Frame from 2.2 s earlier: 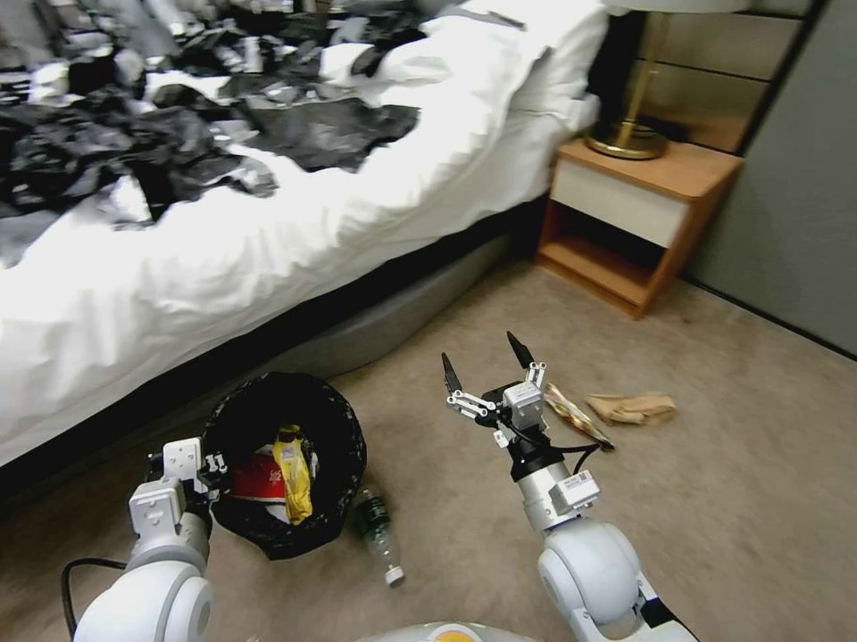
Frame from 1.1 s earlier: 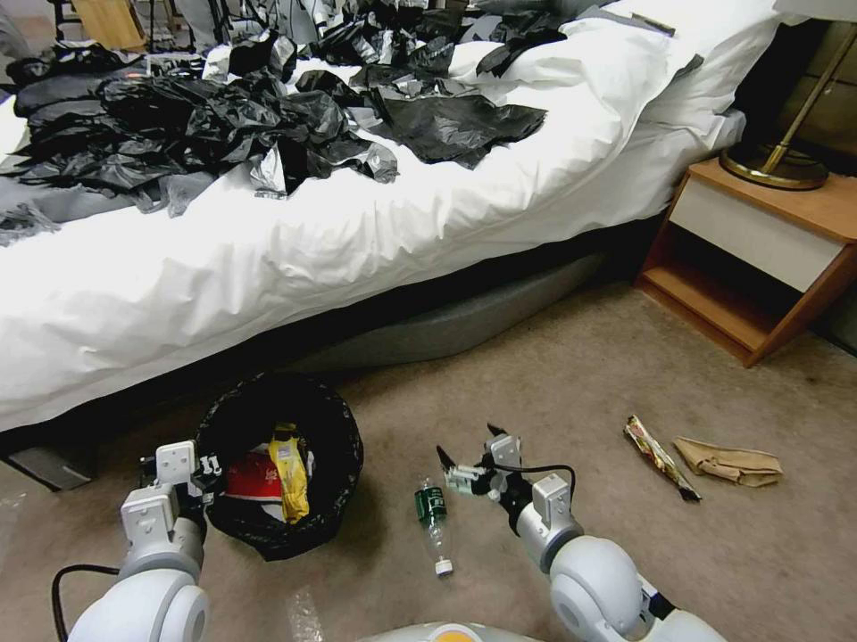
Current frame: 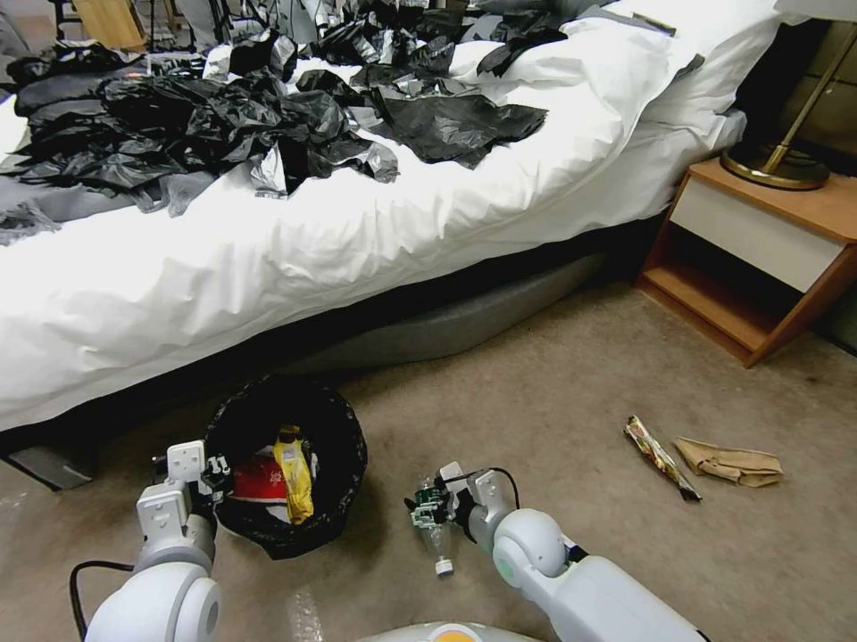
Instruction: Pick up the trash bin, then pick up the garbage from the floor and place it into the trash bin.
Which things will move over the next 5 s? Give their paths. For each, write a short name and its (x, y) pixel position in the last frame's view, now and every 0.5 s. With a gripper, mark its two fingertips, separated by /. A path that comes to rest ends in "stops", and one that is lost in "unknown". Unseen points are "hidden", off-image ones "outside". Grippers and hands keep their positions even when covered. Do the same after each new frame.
black lined trash bin: (285, 464) (286, 463) (287, 463) (288, 464) (288, 468) (293, 468) (299, 470) (305, 470) stops
plastic bottle with green label: (433, 524) (433, 524) (433, 523) (439, 473) (401, 379) (351, 389) (334, 426) (318, 455) (307, 470) stops
robot's left gripper: (209, 443)/(210, 443) (210, 444)/(210, 443) (211, 442)/(211, 442) (210, 442)/(211, 442) (210, 446)/(211, 446) (217, 446)/(218, 446) (225, 445)/(226, 445) (233, 446)/(234, 445) (239, 444)/(240, 444) (233, 447)/(234, 447) (232, 440)/(234, 440)
robot's right gripper: (447, 479)/(406, 502) (435, 494)/(401, 515) (426, 494)/(413, 501) (433, 465)/(427, 468) (408, 343)/(401, 347) (351, 353)/(343, 361) (332, 417)/(321, 429) (333, 415)/(297, 455) (347, 396)/(299, 449) (400, 314)/(339, 364) (527, 342)/(463, 364)

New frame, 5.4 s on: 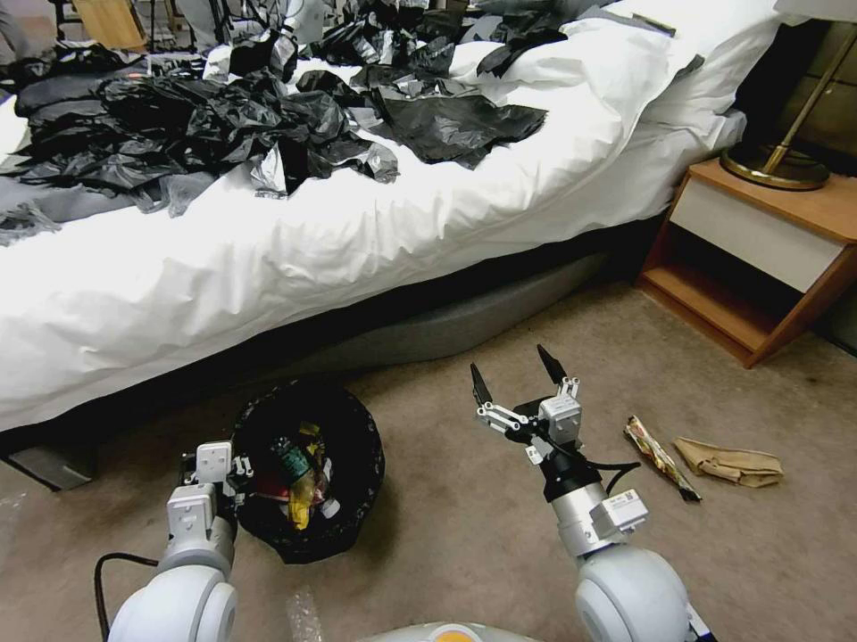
colorful foil snack wrapper: (660, 457) (629, 441) (559, 410) (494, 397) (457, 392) (458, 393) (458, 408) (460, 431) (461, 441) stops
crumpled brown paper bag: (728, 463) (693, 440) (617, 402) (543, 379) (500, 366) (501, 368) (503, 382) (506, 403) (508, 412) stops
robot's right gripper: (539, 349)/(474, 368) (542, 349)/(478, 367) (544, 347)/(480, 365) (546, 346)/(482, 363) (547, 347)/(482, 364) (549, 347)/(485, 363) (550, 345)/(485, 361) (550, 345)/(485, 361) (550, 342)/(485, 359) (546, 326)/(487, 348) (506, 345)/(465, 376)

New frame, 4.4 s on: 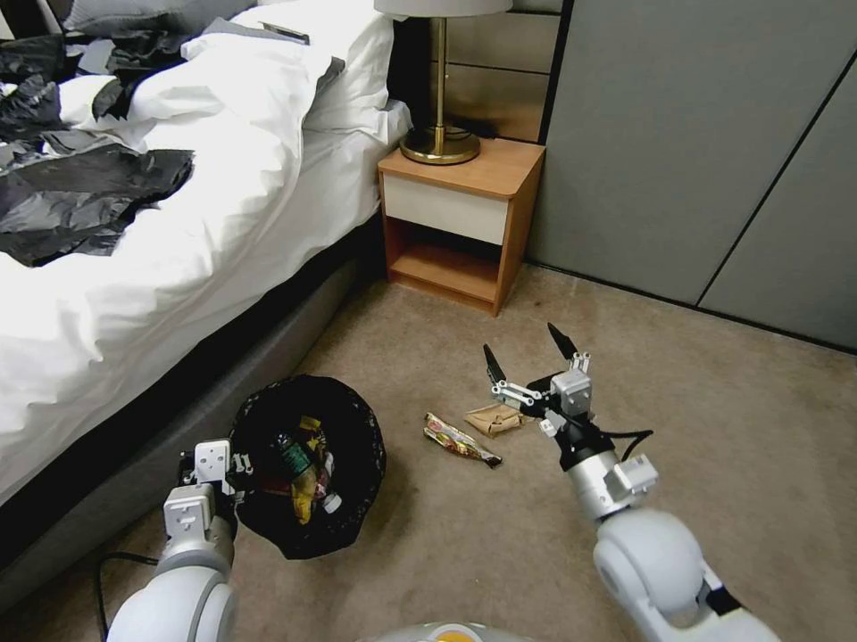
colorful foil snack wrapper: (461, 441) (461, 441) (461, 441) (461, 441) (461, 441) (461, 441) (457, 444) (457, 444) (424, 438) (367, 431) (310, 424)
robot's left gripper: (235, 437)/(236, 437) (236, 438)/(237, 438) (236, 441)/(237, 441) (237, 444)/(238, 444) (235, 450)/(236, 450) (233, 455)/(234, 455) (233, 457)/(234, 457) (232, 457)/(233, 457) (235, 451)/(236, 451) (245, 451)/(246, 451) (251, 450)/(251, 450)
robot's right gripper: (549, 327)/(487, 348) (510, 336)/(466, 365) (481, 376)/(449, 410) (461, 399)/(434, 438) (457, 414)/(432, 453) (464, 418)/(440, 455) (456, 439)/(444, 457) (452, 448)/(452, 448) (429, 403)/(428, 404) (325, 362)/(324, 362) (290, 430)/(290, 431)

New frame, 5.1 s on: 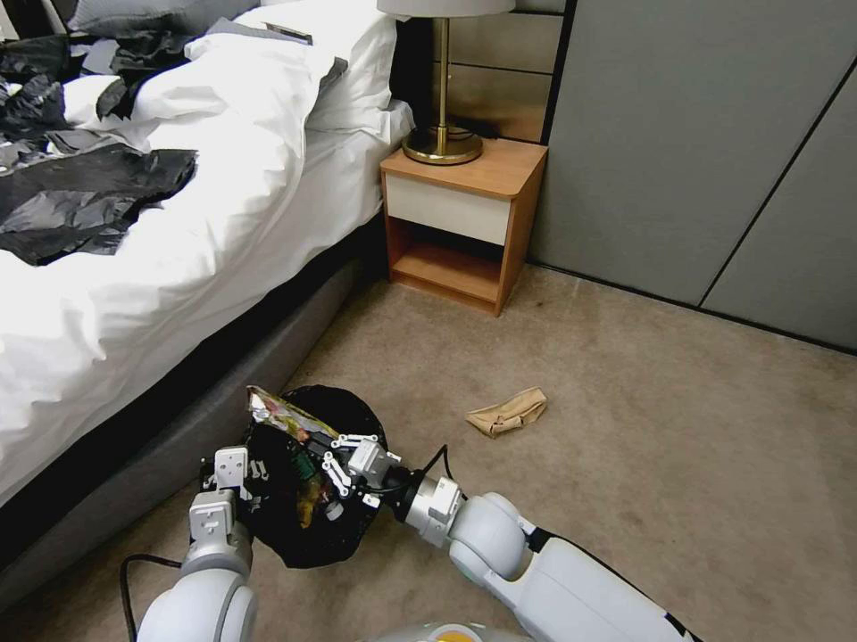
colorful foil snack wrapper: (299, 423) (311, 444) (305, 465) (299, 475) (296, 476) (295, 475) (295, 475) (297, 473) (297, 473) (301, 476) (303, 479)
crumpled brown paper bag: (508, 412) (508, 412) (508, 412) (508, 412) (508, 412) (508, 412) (507, 418) (505, 439) (509, 452) stops
robot's right gripper: (294, 434)/(294, 434) (327, 443)/(322, 450) (335, 429)/(308, 469) (341, 401)/(297, 468) (481, 286)/(415, 322) (581, 342)/(516, 360) (598, 352)/(535, 364) (603, 345)/(541, 358) (598, 341)/(536, 356) (564, 367)/(524, 407) (519, 409)/(505, 456)

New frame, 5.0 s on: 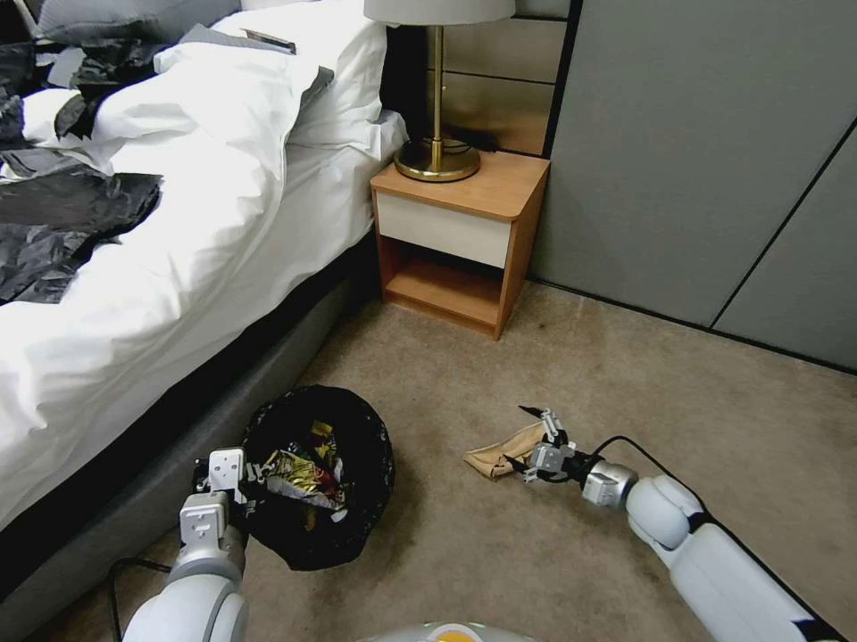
black lined trash bin: (317, 476) (317, 476) (315, 478) (315, 478) (315, 478) (315, 476) (319, 475) (324, 473) (334, 476) stops
plastic bottle with green label: (315, 481) (315, 481) (313, 481) (313, 481) (313, 481) (313, 481) (316, 479) (323, 478) (332, 480) stops
colorful foil snack wrapper: (303, 479) (303, 479) (300, 480) (300, 480) (300, 480) (300, 479) (304, 476) (311, 475) (319, 477) (323, 479) hidden
crumpled brown paper bag: (509, 452) (509, 452) (509, 451) (509, 453) (512, 450) (513, 432) (461, 333) (345, 385) (340, 419) (337, 446) (333, 471)
robot's left gripper: (246, 446)/(247, 446) (247, 446)/(248, 446) (244, 448)/(245, 448) (244, 448)/(245, 448) (243, 447)/(244, 447) (243, 447)/(244, 447) (248, 444)/(249, 444) (256, 443)/(256, 443) (267, 445)/(268, 445) stops
robot's right gripper: (519, 409)/(505, 456) (513, 428)/(503, 474) (500, 426)/(488, 470) (491, 446)/(484, 468) (489, 452)/(489, 452) (492, 436)/(491, 436) (444, 334)/(444, 334) (344, 391)/(344, 391) (313, 439)/(313, 439) (334, 440)/(326, 451) (358, 425)/(326, 469)

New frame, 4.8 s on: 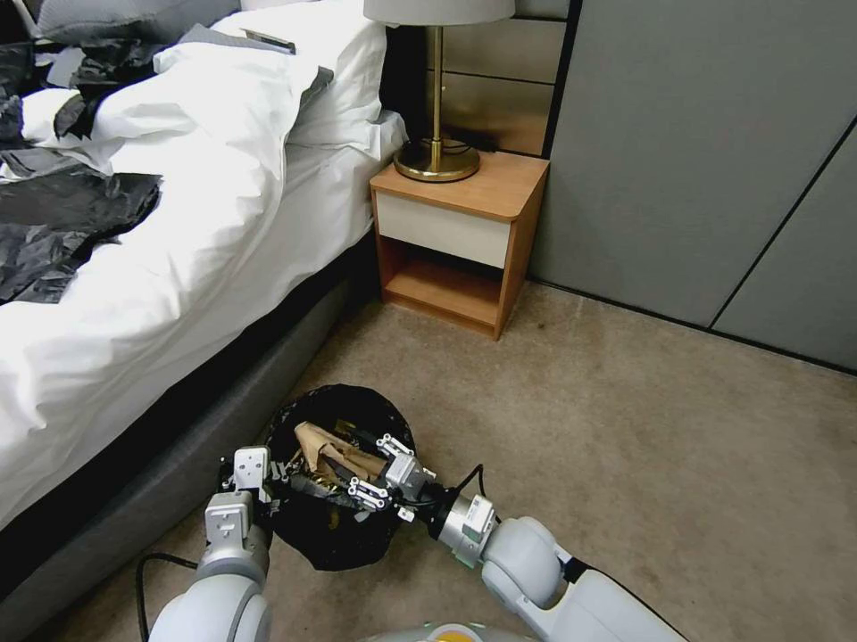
black lined trash bin: (339, 476) (335, 476) (330, 476) (325, 479) (322, 482) (322, 486) (321, 491) (323, 497) (325, 501) stops
plastic bottle with green label: (336, 480) (334, 475) (330, 474) (325, 479) (322, 481) (321, 484) (320, 489) (322, 493) (325, 497) stops
crumpled brown paper bag: (337, 456) (329, 484) (324, 493) (319, 496) (317, 500) (316, 504) (314, 510) (315, 515) (318, 521) stops
robot's left gripper: (271, 444)/(271, 444) (269, 443)/(270, 443) (259, 444)/(260, 444) (253, 449)/(253, 449) (251, 449)/(252, 449) (249, 452)/(250, 452) (248, 458)/(248, 458) (248, 460)/(249, 460) (254, 466)/(255, 466) stops
robot's right gripper: (350, 430)/(327, 462) (365, 419)/(324, 479) (386, 349)/(332, 410) (521, 269)/(451, 311) (548, 364)/(493, 397) (536, 374)/(482, 409) (540, 367)/(485, 401) (528, 358)/(473, 393) (522, 356)/(468, 391) stops

